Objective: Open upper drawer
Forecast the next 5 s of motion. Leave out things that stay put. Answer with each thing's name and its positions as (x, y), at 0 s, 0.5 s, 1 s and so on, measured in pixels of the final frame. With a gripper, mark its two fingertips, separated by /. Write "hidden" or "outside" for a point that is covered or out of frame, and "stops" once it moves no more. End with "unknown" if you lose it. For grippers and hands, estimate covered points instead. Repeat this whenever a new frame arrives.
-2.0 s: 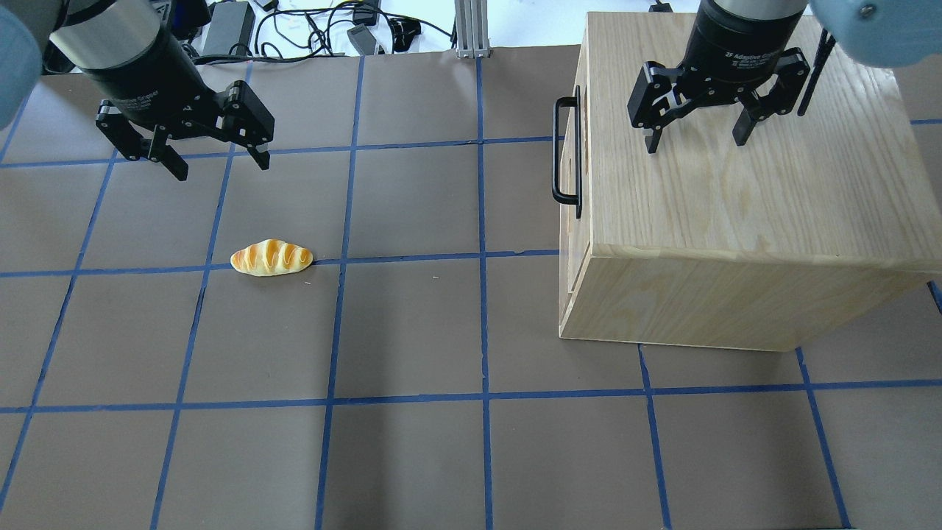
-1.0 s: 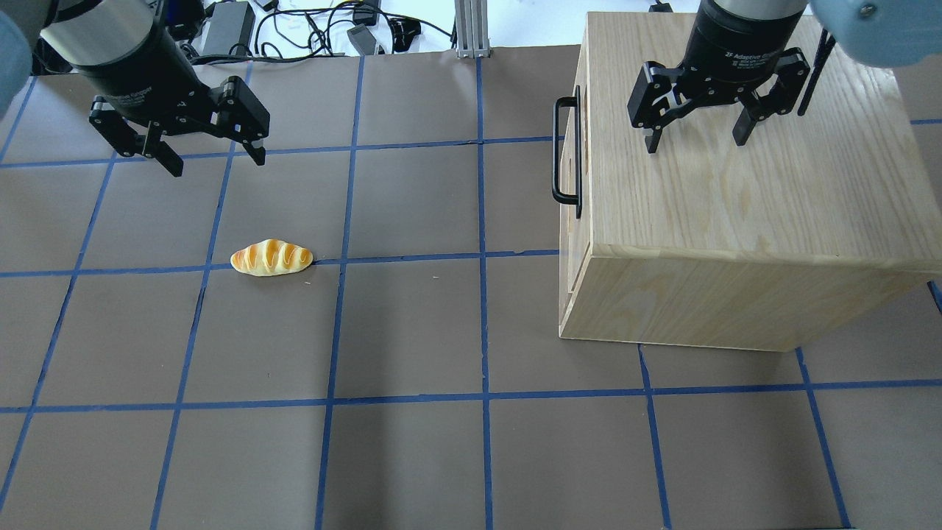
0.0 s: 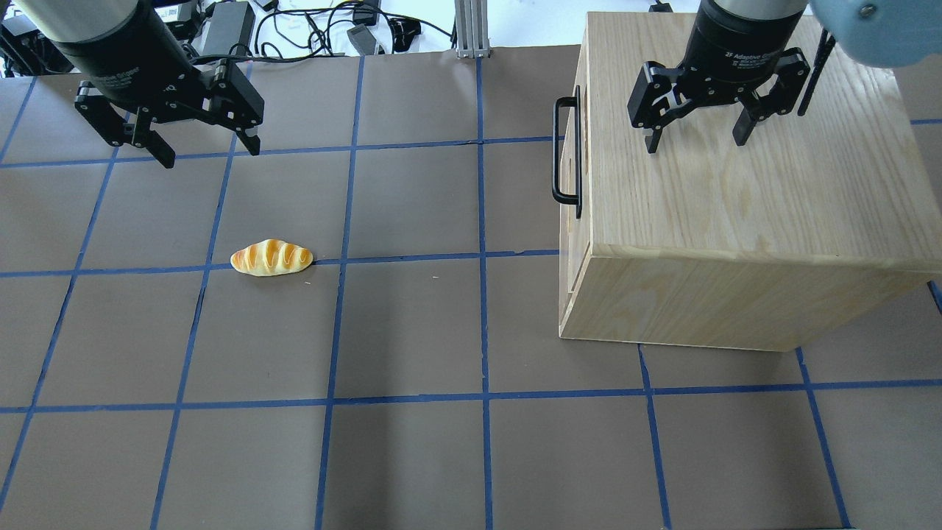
robot's left gripper: (177, 159)/(255, 148) (197, 157)/(274, 145) (271, 148)/(345, 135) (358, 143)/(426, 123) (433, 150)/(497, 129) (471, 161)/(533, 141) (486, 163)/(548, 148) (495, 168)/(557, 153) (502, 171)/(564, 158) stops

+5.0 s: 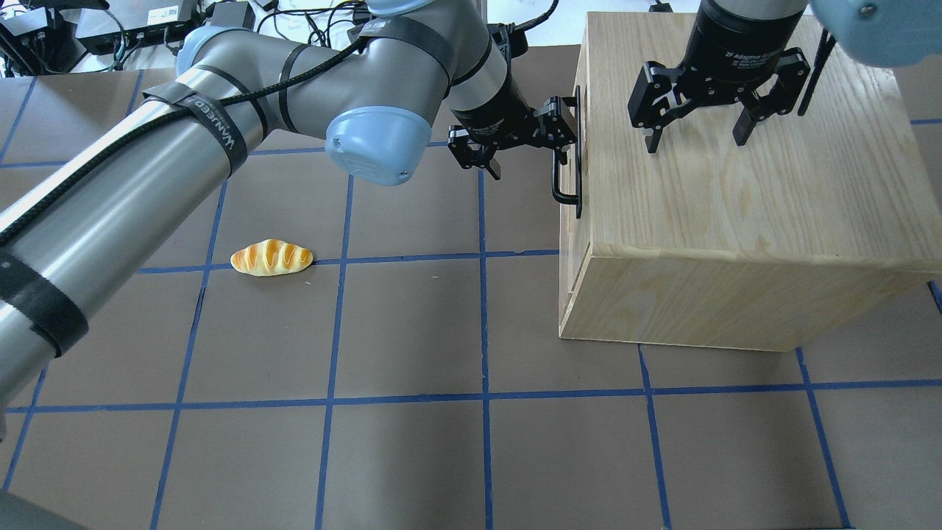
wooden upper drawer with black handle: (704, 162) (695, 162) (690, 162) (683, 162) (677, 162) (670, 160) (662, 160) (649, 160) (636, 160) (626, 159) (614, 159)
robot's left gripper: (502, 173)/(563, 160) (491, 170)/(551, 161) (484, 165)/(546, 158) (478, 163)/(540, 156) (472, 159)/(533, 154) (465, 151)/(526, 148) (456, 147)/(518, 145) (445, 144)/(506, 142) (429, 140)/(490, 137) (422, 135)/(482, 133) (410, 131)/(470, 129)

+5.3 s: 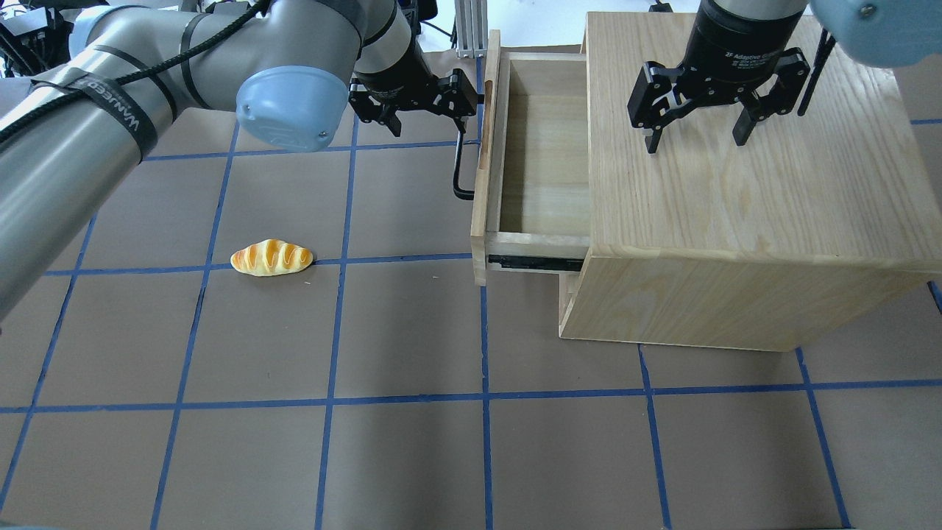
robot's left gripper: (401, 129)/(461, 126) (384, 124)/(444, 120) (385, 125)/(445, 120) (394, 129)/(454, 124) (404, 134)/(463, 128) (405, 137)/(464, 132) (404, 138)/(462, 133) (398, 135)/(457, 132) (391, 132)/(450, 131) (382, 125)/(443, 125) (320, 111)/(388, 109)

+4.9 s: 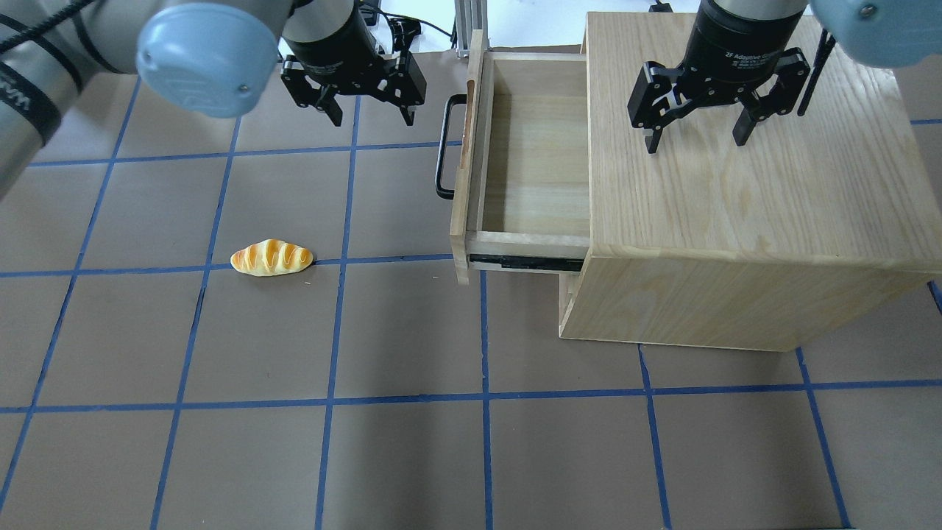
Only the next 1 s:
robot's left gripper: (341, 117)/(407, 117) (219, 108)/(291, 100) (180, 121)/(255, 115)

